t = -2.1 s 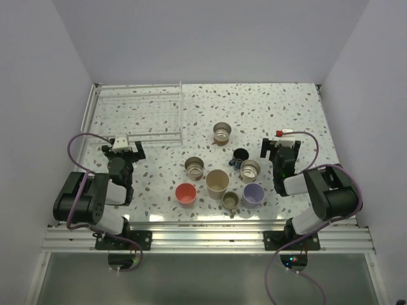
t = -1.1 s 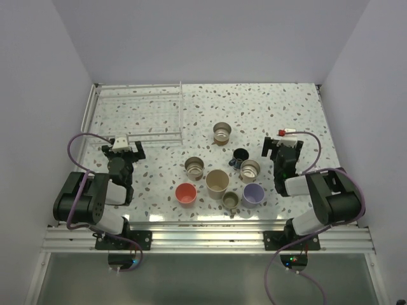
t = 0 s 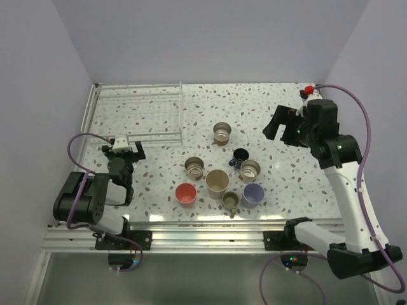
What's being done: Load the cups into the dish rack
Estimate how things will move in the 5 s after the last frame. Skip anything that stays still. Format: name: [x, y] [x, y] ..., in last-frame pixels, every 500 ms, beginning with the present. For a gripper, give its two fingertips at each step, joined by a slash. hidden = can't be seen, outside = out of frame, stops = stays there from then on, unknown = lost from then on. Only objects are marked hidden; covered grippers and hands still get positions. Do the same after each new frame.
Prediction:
dark blue mug: [240, 158] [240, 158] [240, 158] [240, 158] [240, 158] [239, 156] [233, 124] [215, 105] [212, 68] [183, 51] [159, 49]
robot's left gripper: [117, 143]/[138, 141] [116, 141]/[138, 138] [114, 119]/[136, 112] [120, 148]/[141, 141] [113, 157]/[136, 150] [113, 159]/[135, 152] [109, 150]/[132, 143] [126, 127]/[147, 128] [148, 97]/[158, 107] [157, 61]/[162, 74] [160, 49]/[161, 62]
robot's right gripper: [265, 130]/[288, 135] [253, 154]/[274, 157] [252, 145]/[269, 147] [246, 146]/[259, 148] [244, 152]/[254, 153] [248, 156]/[248, 156] [244, 123]/[244, 123] [223, 112]/[223, 112] [214, 78]/[213, 79] [180, 64]/[180, 65] [157, 61]/[156, 62]

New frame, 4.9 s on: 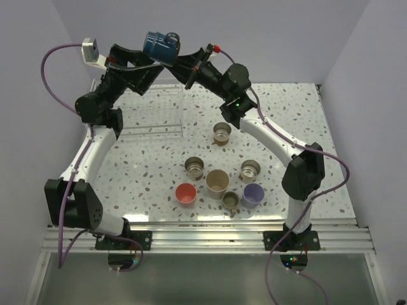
dark blue mug: [162, 48] [152, 52] [152, 56] [152, 57] [145, 52] [132, 58] [116, 81] [116, 89] [113, 92] hidden hidden
robot's left gripper: [161, 51]/[162, 64] [160, 46]/[158, 54] [160, 43]/[158, 51] [158, 41]/[157, 48] [150, 38]/[156, 39] [127, 41]/[139, 39] [106, 77]/[120, 71] [108, 86]/[121, 80] [104, 88]/[116, 83] [102, 93]/[114, 87] [100, 98]/[115, 89]
robot's right gripper: [161, 60]/[161, 61] [150, 66]/[150, 67] [152, 64]/[151, 65] [151, 67]/[151, 68] [174, 72]/[167, 89] [214, 90]/[216, 107] [232, 117]/[242, 129] [237, 127]/[250, 136] [241, 125]/[255, 133] [244, 125]/[259, 133] [244, 126]/[260, 134]

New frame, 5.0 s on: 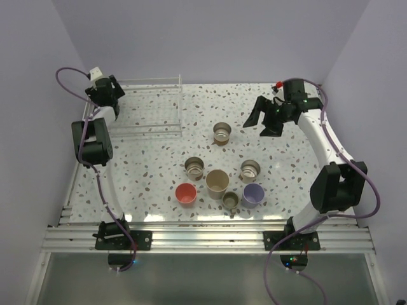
cream cup with brown band: [222, 133] [222, 133] [222, 133] [222, 133] [222, 133] [222, 133] [222, 130] [217, 108] [203, 67] [185, 68] [180, 71]
robot's left gripper: [99, 98]/[116, 89] [92, 91]/[109, 81] [88, 76]/[104, 63] [96, 95]/[112, 83] [126, 111]/[141, 101] [134, 114]/[150, 105] [144, 116]/[159, 108] [156, 115]/[170, 110] [166, 100]/[167, 104] [164, 93]/[160, 101] [164, 75]/[163, 84]
robot's right gripper: [244, 126]/[260, 134] [247, 129]/[263, 137] [230, 130]/[248, 134] [220, 121]/[239, 124] [219, 126]/[233, 128] [226, 129]/[233, 129] [231, 136]/[232, 136] [223, 116]/[224, 117] [203, 71]/[204, 72] [181, 79]/[181, 81] [180, 77]/[180, 79]

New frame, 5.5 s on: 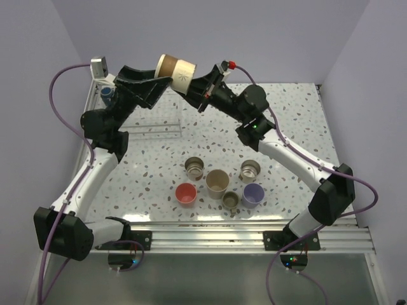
cream cup with brown band: [176, 73] [175, 75] [157, 70] [131, 82] [113, 105] [110, 114] [108, 117] stops
robot's left gripper: [169, 68]/[170, 76] [168, 65]/[170, 70] [151, 62]/[157, 63] [116, 74]/[132, 69] [98, 100]/[114, 94] [95, 111]/[111, 105] [94, 114]/[109, 109] [94, 116]/[110, 110] [90, 116]/[110, 108] [81, 105]/[101, 92] [101, 127]/[118, 113]
robot's right gripper: [173, 85]/[172, 86] [169, 87]/[168, 89] [185, 75]/[181, 94] [205, 89]/[212, 105] [216, 100]/[227, 112] [216, 104]/[228, 115] [218, 103]/[230, 114] [217, 106]/[230, 116] [218, 110]/[231, 120] [207, 136]/[225, 139] [200, 162]/[216, 160]

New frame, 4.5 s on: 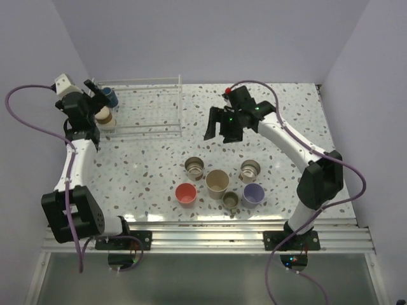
cream cup with brown patch: [195, 168] [195, 168] [195, 168] [195, 157] [182, 107] [166, 66] [162, 55] [160, 59] [158, 68] [147, 58] [138, 74]
robot's left gripper: [82, 105]/[101, 91] [100, 127]/[118, 114] [100, 132]/[118, 118] [99, 132]/[117, 118] [110, 109]/[127, 97] [137, 71]/[141, 69] [155, 64]/[152, 65] [153, 56]/[149, 58] [156, 58]/[155, 59] [145, 50]/[151, 48] [129, 68]/[143, 64]
robot's right gripper: [205, 139]/[223, 141] [199, 163]/[215, 161] [203, 169]/[207, 168] [204, 159]/[205, 159] [193, 117]/[193, 117] [174, 64]/[174, 64] [169, 63]/[168, 63] [156, 75]/[156, 75] [156, 81]/[156, 82] [176, 83]/[178, 96] [200, 102]/[208, 107]

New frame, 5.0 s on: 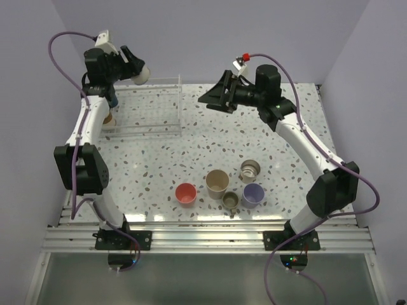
cream cup with brown patch: [139, 73] [134, 88] [132, 94] stops
tall beige cup: [217, 184] [217, 184] [217, 184] [217, 184] [217, 184] [217, 184] [217, 184] [217, 184] [215, 175] [197, 101] [171, 68]
robot's left gripper: [130, 66]/[143, 62] [125, 88]/[139, 84] [123, 91]/[137, 88] [123, 91]/[137, 87] [122, 89]/[140, 84] [114, 86]/[133, 76] [123, 117]/[142, 108] [121, 120]/[141, 110] [121, 121]/[140, 111] [139, 95]/[152, 89] [154, 82]/[149, 82]
robot's right gripper: [199, 99]/[207, 105] [204, 110]/[215, 113] [209, 109]/[220, 112] [210, 109]/[222, 112] [212, 113]/[225, 116] [205, 153]/[221, 147] [224, 171]/[240, 165] [225, 184]/[235, 179] [227, 175]/[227, 174] [213, 97]/[213, 97] [180, 72]/[180, 72]

